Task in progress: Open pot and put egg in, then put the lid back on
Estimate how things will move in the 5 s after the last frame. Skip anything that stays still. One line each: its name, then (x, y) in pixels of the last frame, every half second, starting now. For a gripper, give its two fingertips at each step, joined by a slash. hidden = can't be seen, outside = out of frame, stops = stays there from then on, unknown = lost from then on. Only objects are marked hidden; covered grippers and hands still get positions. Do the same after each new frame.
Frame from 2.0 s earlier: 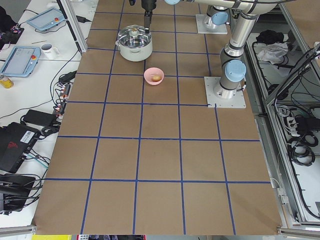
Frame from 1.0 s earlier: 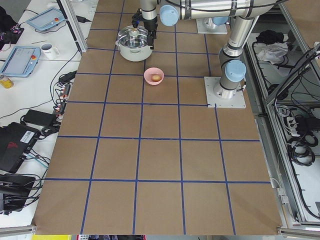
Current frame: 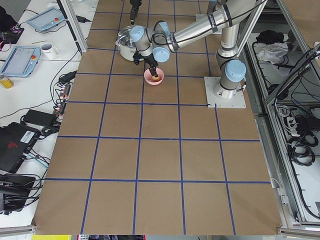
brown egg: (157, 78) (157, 78) (157, 78) (157, 78) (157, 78) (156, 77) (154, 75) (149, 64) (143, 50) (136, 35) (136, 39)
glass pot lid: (134, 35) (134, 35) (134, 35) (134, 35) (134, 35) (134, 33) (134, 29) hidden hidden hidden hidden
robot's left gripper: (157, 77)/(157, 67) (155, 81)/(155, 71) (154, 81)/(154, 72) (154, 82)/(154, 72) (155, 83)/(155, 74) (155, 82)/(155, 76) (154, 80)/(154, 75) (148, 68)/(148, 63) (138, 48)/(139, 43) (132, 36)/(133, 31) (133, 40)/(134, 36)
robot's right gripper: (132, 26)/(136, 19) (132, 33)/(135, 26) (133, 35)/(136, 28) (134, 36)/(136, 29) (134, 35)/(136, 30) (135, 35)/(136, 31) (135, 32)/(137, 28) (137, 13)/(138, 9) outside outside outside

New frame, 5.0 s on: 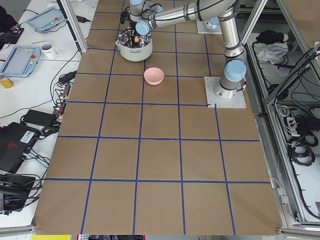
glass pot lid: hidden hidden hidden hidden hidden hidden (142, 1) (141, 10) (138, 21) (137, 27) (136, 33)
robot's left gripper: (133, 41)/(135, 36) (134, 44)/(135, 40) (134, 46)/(136, 41) (134, 46)/(136, 41) (133, 41)/(135, 32) (140, 29)/(143, 20) (156, 23)/(158, 14) (156, 26)/(158, 17) (151, 33)/(153, 23) stops
robot's right gripper: outside outside outside outside outside outside outside (141, 8)/(143, 5) (138, 21)/(140, 18) (137, 29)/(139, 26) (137, 31)/(139, 28)

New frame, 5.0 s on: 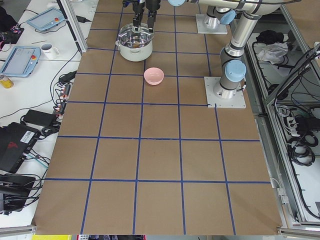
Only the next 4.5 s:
brown egg: (135, 45) (136, 45) (136, 45) (136, 44) (135, 44) (135, 44) (134, 43) (132, 42) (130, 40) (129, 40)
robot's right gripper: (137, 32)/(139, 28) (136, 32)/(139, 29) (136, 33)/(138, 30) (134, 34)/(137, 30) (134, 34)/(136, 30) (134, 35)/(136, 31) (134, 34)/(136, 31) (133, 33)/(138, 27) (139, 21)/(143, 14) outside

